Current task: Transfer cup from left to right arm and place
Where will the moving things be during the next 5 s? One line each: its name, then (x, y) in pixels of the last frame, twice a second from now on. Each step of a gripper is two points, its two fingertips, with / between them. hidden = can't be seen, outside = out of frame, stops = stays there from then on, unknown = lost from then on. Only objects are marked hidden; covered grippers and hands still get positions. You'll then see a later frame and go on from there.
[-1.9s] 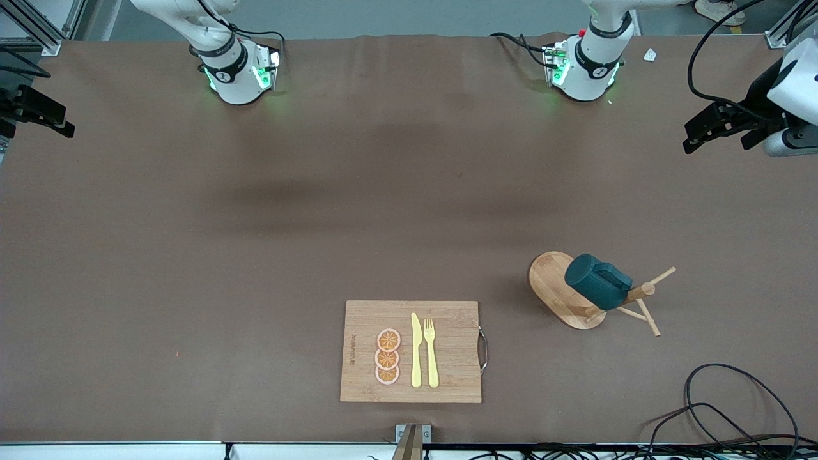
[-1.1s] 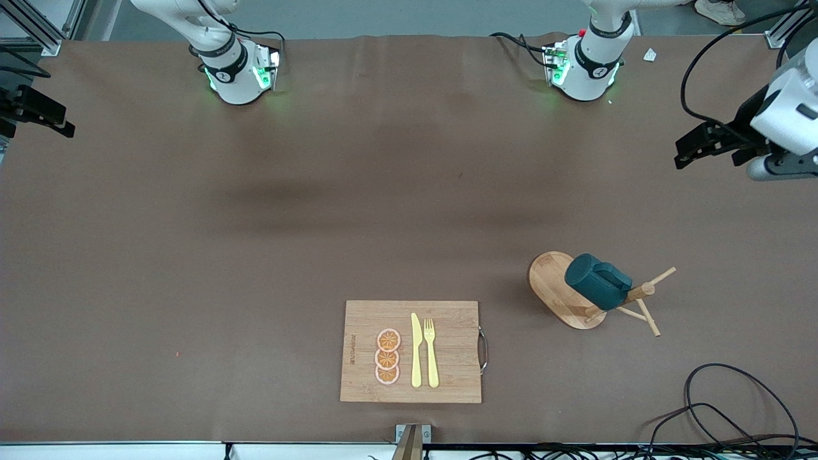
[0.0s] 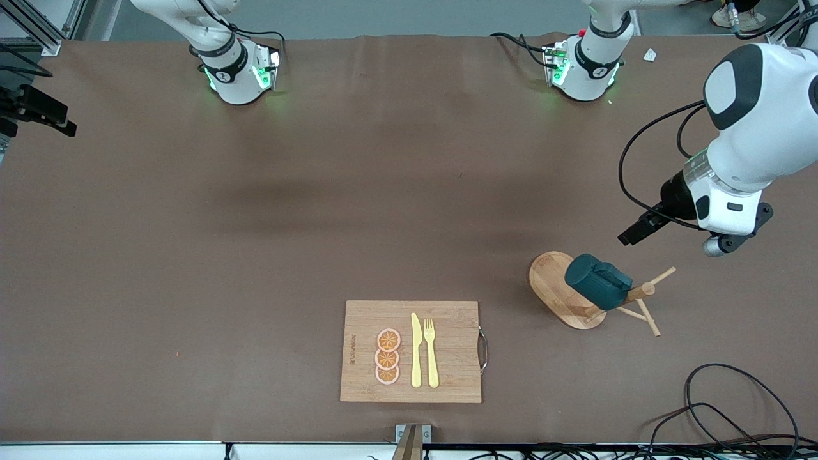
dark teal cup: (598, 281) (598, 281) (598, 281) (598, 281) (597, 282) (596, 284) (592, 267) (540, 244) (469, 242) (416, 244) (383, 238)
robot's left gripper: (624, 241)/(652, 217) (618, 264)/(637, 236) (606, 286)/(622, 258) (595, 295)/(610, 266) (589, 297)/(604, 267) (589, 297)/(601, 271) (588, 282)/(601, 253) (536, 259)/(552, 230) (451, 250)/(477, 230) (393, 244)/(424, 234) (361, 235)/(393, 231)

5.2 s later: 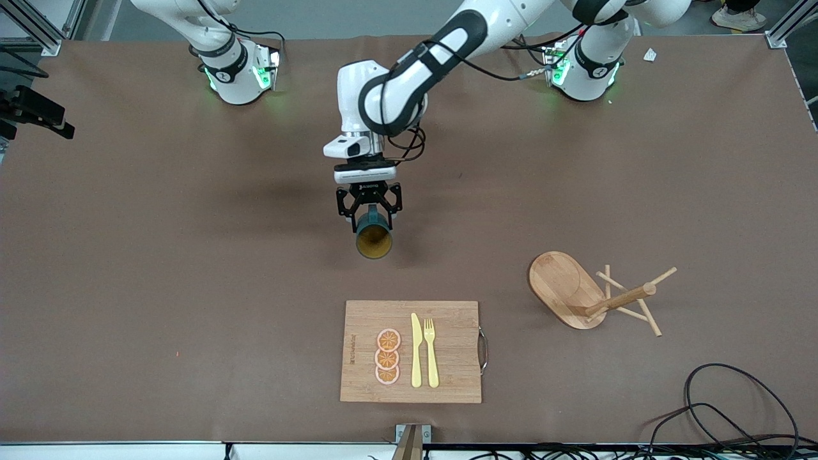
dark teal cup: (373, 235) (359, 222) (357, 229) (364, 233) stops
robot's left gripper: (356, 232)/(388, 229) (346, 221)/(375, 221) (345, 230)/(373, 233) (349, 228)/(381, 231) (358, 188)/(389, 183) (368, 143)/(397, 128) (385, 125)/(411, 102) (429, 120)/(460, 91) (505, 167)/(541, 135) (581, 197)/(628, 173) (641, 200)/(695, 185)
robot's right gripper: (17, 135)/(71, 134) (18, 134)/(72, 134) (33, 159)/(83, 160) (44, 196)/(89, 199) (67, 200)/(109, 210) (144, 207)/(178, 227) (229, 204)/(257, 229) (291, 202)/(317, 226) (331, 203)/(351, 229) (340, 210)/(355, 229) (351, 222)/(352, 224)

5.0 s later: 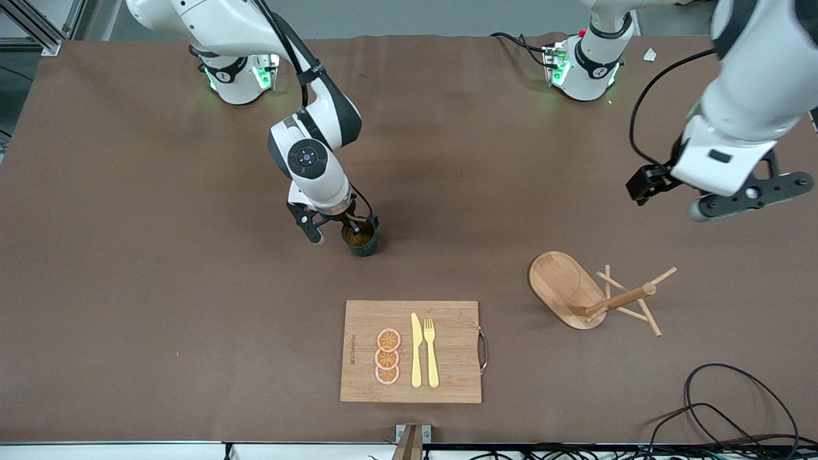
dark teal cup: (360, 236) (329, 239) (267, 248) (202, 250) (180, 248) stops
robot's left gripper: (640, 200)/(695, 185) (696, 173)/(753, 169) (669, 148)/(724, 145) (671, 144)/(727, 144) (677, 145)/(732, 144) (684, 147)/(740, 144) stops
robot's right gripper: (351, 222)/(351, 224) (316, 232)/(317, 233) (251, 247)/(253, 247) (183, 258)/(185, 257) (162, 259)/(164, 258) (167, 257)/(168, 256) (166, 257)/(167, 255) (163, 261)/(167, 255) (151, 259)/(174, 235) (109, 245)/(148, 229) (89, 222)/(134, 219)

